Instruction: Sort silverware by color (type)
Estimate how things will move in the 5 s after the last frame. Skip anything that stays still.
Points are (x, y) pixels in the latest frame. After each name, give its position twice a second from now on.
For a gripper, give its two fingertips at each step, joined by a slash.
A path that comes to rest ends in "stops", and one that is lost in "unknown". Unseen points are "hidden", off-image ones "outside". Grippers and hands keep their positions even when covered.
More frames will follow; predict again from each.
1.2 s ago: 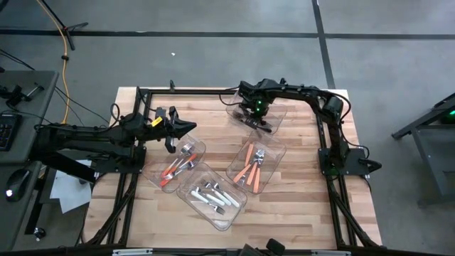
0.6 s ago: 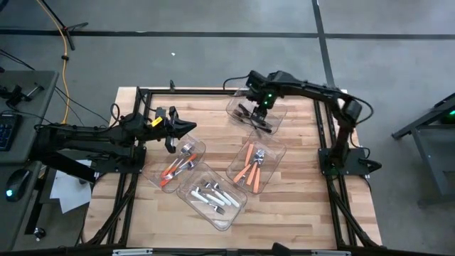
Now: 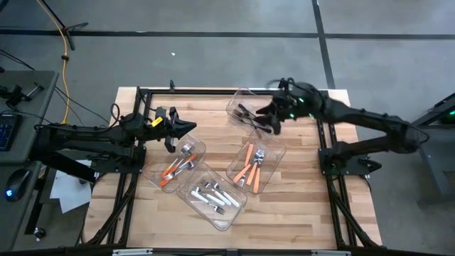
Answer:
robot's left gripper: (197, 125)/(197, 125) (196, 122)/(196, 122) (195, 123)/(195, 123) (179, 124)/(179, 124) (171, 128)/(171, 128) (168, 127)/(168, 127) (169, 128)/(169, 128) (172, 130)/(172, 130) (181, 140)/(181, 140) stops
robot's right gripper: (254, 118)/(256, 113) (259, 127)/(258, 120) (258, 131)/(258, 130) (258, 132)/(258, 132) (258, 130)/(258, 130) (272, 139)/(272, 139) (285, 149)/(285, 149) (288, 155)/(288, 155) (286, 160)/(286, 160) (284, 161)/(284, 161) (288, 158)/(288, 158)

